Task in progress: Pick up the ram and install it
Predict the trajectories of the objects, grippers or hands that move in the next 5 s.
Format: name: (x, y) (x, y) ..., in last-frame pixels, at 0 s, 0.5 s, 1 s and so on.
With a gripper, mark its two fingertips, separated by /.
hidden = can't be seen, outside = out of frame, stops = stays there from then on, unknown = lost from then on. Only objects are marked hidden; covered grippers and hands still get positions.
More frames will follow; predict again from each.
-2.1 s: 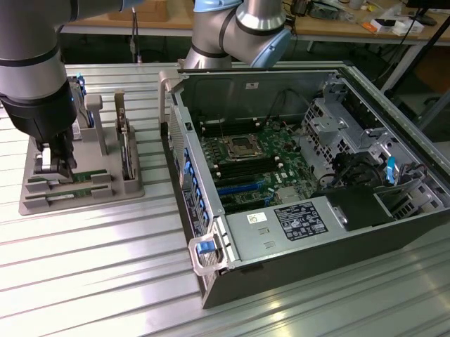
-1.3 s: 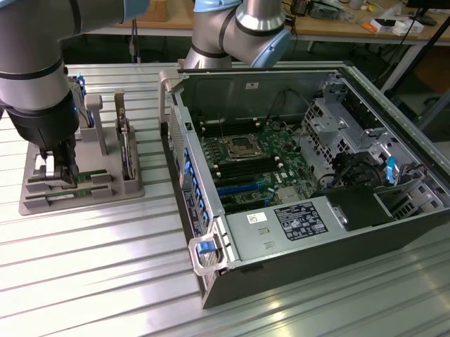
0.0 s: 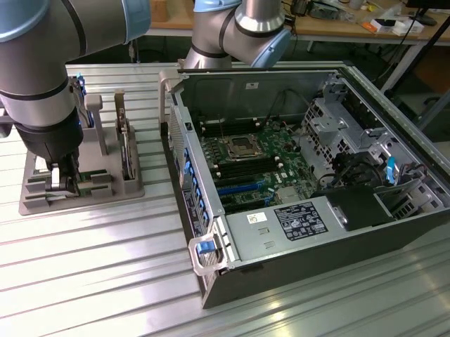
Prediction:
gripper: (75, 183)/(74, 195) (74, 183)/(72, 195) (71, 183)/(70, 196) (70, 183)/(68, 196) (68, 184)/(67, 196) (68, 184)/(66, 196) (68, 186)/(67, 199) (68, 188)/(67, 200) stops

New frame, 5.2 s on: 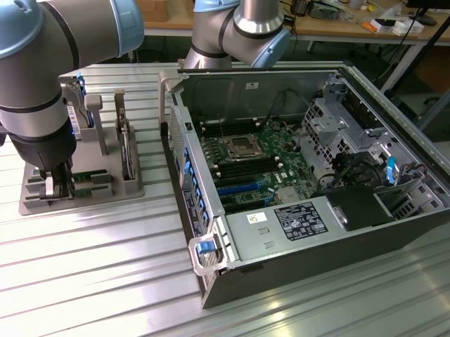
green RAM stick: (67, 194) (67, 194) (67, 194) (66, 193) (65, 190) (64, 189) (63, 187) (62, 185) (60, 181) (57, 176) (53, 169)
gripper: (68, 193)/(67, 198) (68, 195)/(68, 196) (68, 195)/(67, 196) (67, 192)/(67, 194) (66, 190)/(65, 192) (65, 188)/(64, 190) (64, 187)/(64, 188) (62, 184)/(62, 186) (60, 179)/(60, 181) (58, 176)/(58, 177) (56, 172)/(56, 173)

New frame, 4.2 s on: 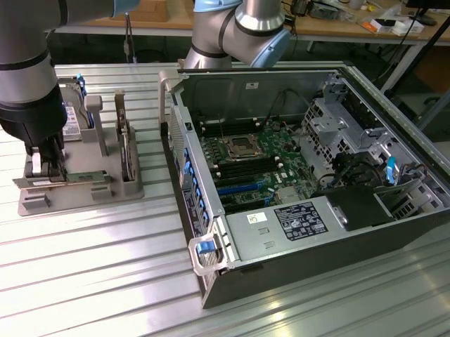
green RAM stick: (59, 180) (56, 173) (52, 167) (49, 160) (46, 154) (43, 150) (40, 143) (39, 140) (37, 137) (34, 133) (33, 131)
gripper: (59, 178)/(59, 179) (58, 174)/(57, 176) (55, 169)/(55, 171) (51, 162)/(51, 163) (46, 152)/(46, 154) (44, 148)/(44, 150) (42, 143)/(42, 145) (39, 138)/(39, 140) (37, 134)/(37, 135) (36, 130)/(35, 132) (33, 126)/(33, 127)

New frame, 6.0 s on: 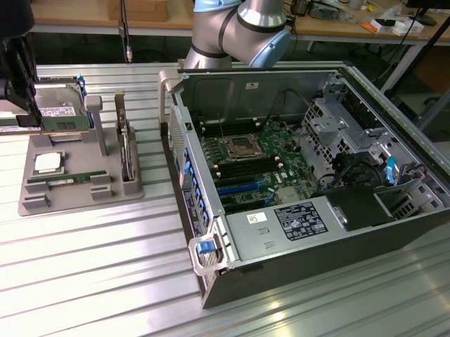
green RAM stick: (31, 125) (31, 125) (31, 125) (32, 125) (33, 126) (34, 125) (37, 125) (53, 121) (68, 118) (83, 115) (98, 113)
gripper: (32, 123)/(32, 124) (32, 123)/(32, 124) (32, 123)/(32, 124) (33, 123)/(32, 124) (34, 123)/(34, 124) (34, 123)/(34, 124) (39, 122)/(39, 123) (57, 118)/(57, 119) (71, 115)/(71, 117) (88, 112)/(88, 113) (104, 109)/(104, 110)

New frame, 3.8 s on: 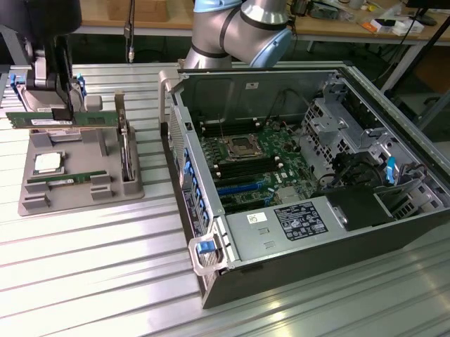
green RAM stick: (63, 119) (77, 117) (92, 114) (106, 111) (121, 108) (139, 105) (159, 102) (175, 99) (198, 95) (211, 93) (223, 91)
gripper: (64, 116)/(64, 118) (81, 113)/(81, 114) (99, 110)/(99, 111) (112, 107)/(112, 108) (125, 105)/(126, 106) (146, 101)/(146, 102) (159, 99)/(159, 100) (181, 95)/(181, 96) (198, 92)/(198, 93) (213, 90)/(213, 91) (226, 87)/(226, 88)

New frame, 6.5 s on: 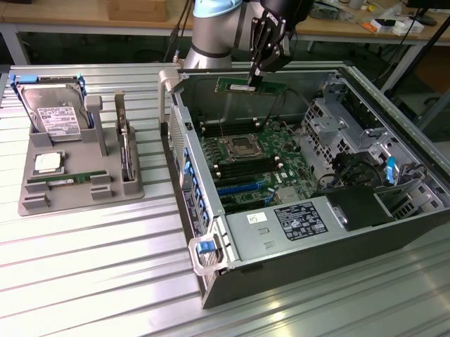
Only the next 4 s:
green RAM stick: (251, 86) (251, 86) (251, 86) (251, 88) (250, 91) (248, 96) (247, 98) stops
gripper: (252, 84)/(253, 85) (252, 84)/(253, 85) (252, 84)/(253, 85) (252, 84)/(253, 85) (251, 88)/(252, 89) (249, 95)/(250, 96) (249, 96)/(249, 97) (249, 97)/(250, 98) (251, 99)/(251, 100)

